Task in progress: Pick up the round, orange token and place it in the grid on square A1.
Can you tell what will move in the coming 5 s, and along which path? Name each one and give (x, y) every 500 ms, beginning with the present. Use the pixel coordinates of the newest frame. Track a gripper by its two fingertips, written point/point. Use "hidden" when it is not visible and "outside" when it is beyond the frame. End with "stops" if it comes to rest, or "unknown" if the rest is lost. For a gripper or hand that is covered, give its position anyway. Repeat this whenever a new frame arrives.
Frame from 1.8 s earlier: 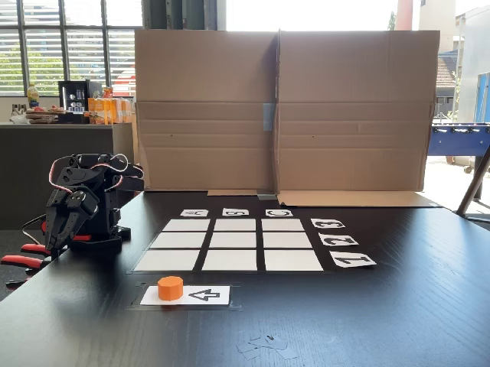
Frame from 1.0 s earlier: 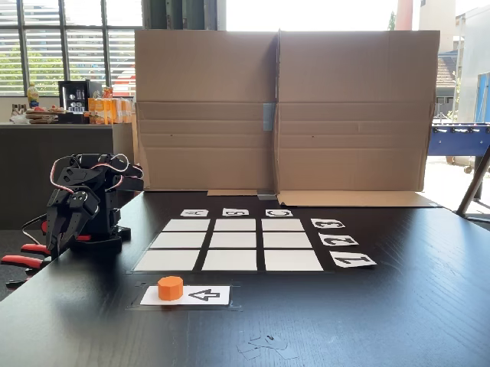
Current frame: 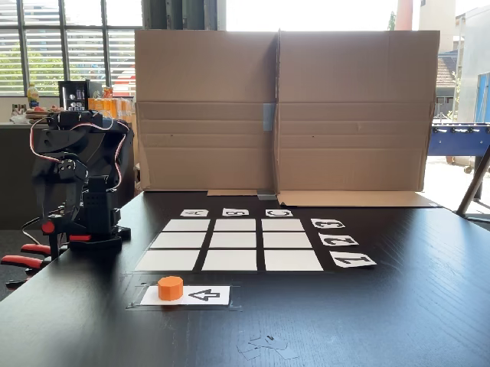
black robot gripper: (44, 219)/(77, 222) (60, 222)/(100, 224) (87, 240)/(131, 237) (114, 258)/(162, 249) (124, 271)/(174, 259) (135, 280)/(186, 266) (143, 288)/(196, 271) (149, 292)/(200, 275) (154, 297)/(205, 278) (155, 297)/(197, 285) (155, 297)/(189, 291)

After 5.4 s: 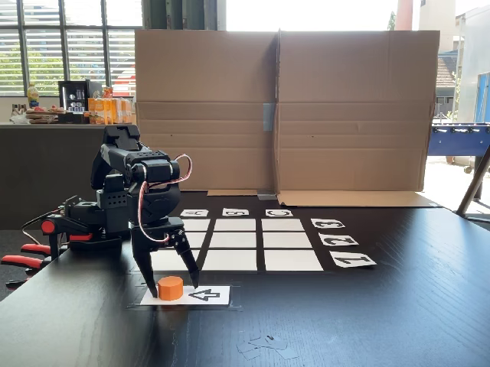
orange token: (170, 288) (169, 289) (168, 281) (152, 216) (140, 199) (145, 225) (152, 242) (158, 251) (161, 252) stops
black robot gripper: (155, 297)/(196, 288) (155, 298)/(183, 294) (155, 290)/(183, 285) (138, 226)/(166, 222) (127, 208)/(154, 203) (133, 233)/(156, 228) (141, 249)/(163, 243) (147, 259)/(169, 252) (150, 261)/(171, 253) (152, 262)/(177, 253) (146, 259)/(181, 246)

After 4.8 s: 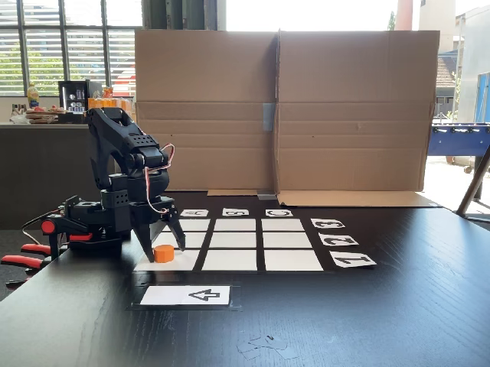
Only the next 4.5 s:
black robot gripper: (152, 262)/(183, 251) (136, 253)/(178, 239) (85, 206)/(134, 196) (52, 181)/(102, 174) (47, 202)/(85, 197) (48, 233)/(68, 231) (47, 246)/(55, 245) (44, 248)/(50, 248) stops

